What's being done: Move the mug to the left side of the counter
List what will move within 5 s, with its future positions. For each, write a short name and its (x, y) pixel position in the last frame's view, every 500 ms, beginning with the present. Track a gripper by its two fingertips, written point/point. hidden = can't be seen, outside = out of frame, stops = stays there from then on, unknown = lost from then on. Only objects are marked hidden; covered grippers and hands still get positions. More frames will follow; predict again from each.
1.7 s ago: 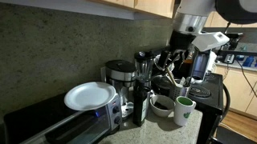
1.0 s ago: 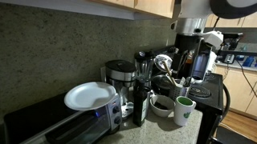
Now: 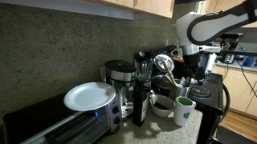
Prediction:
gripper: (191, 78)/(200, 85) (194, 84)/(204, 90) (193, 84)/(202, 90) (194, 74)/(203, 81) (203, 88)/(214, 95) (200, 96)/(210, 104) (193, 100)/(201, 109) (188, 102)/(195, 111) (188, 105)/(194, 111) (191, 108)/(191, 108) (191, 108)/(191, 108)

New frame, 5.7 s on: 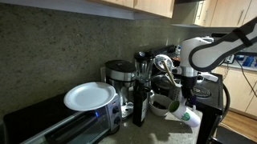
white mug with green logo: (184, 114) (183, 114) (180, 114) (175, 119) (160, 134) (132, 142) (110, 142) hidden hidden hidden (85, 142)
gripper: (187, 105)/(187, 105) (187, 106)/(187, 107) (184, 106)/(185, 106) (179, 110)/(179, 111) (169, 125)/(170, 126) (146, 137)/(146, 138) outside outside outside outside outside

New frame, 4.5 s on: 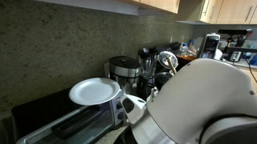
white mug with green logo: hidden (85, 142) (91, 142) (99, 142) (100, 142) (111, 142) (123, 142) (130, 141) (138, 141) stops
gripper: outside outside outside (96, 142)/(96, 142) (98, 142)/outside outside outside outside outside outside outside

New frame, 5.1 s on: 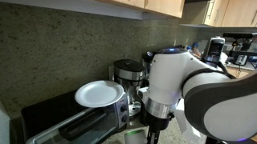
white mug with green logo: (136, 142) (135, 142) (135, 142) (129, 142) (123, 142) (117, 142) (117, 142) (117, 142) stops

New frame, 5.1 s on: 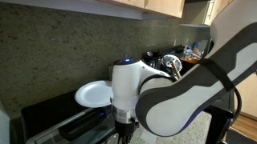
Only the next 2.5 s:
white mug with green logo: (115, 142) (117, 142) (120, 142) stops
gripper: outside outside (120, 142)/outside (123, 139)/outside (120, 126)/outside (118, 122)/(109, 142)

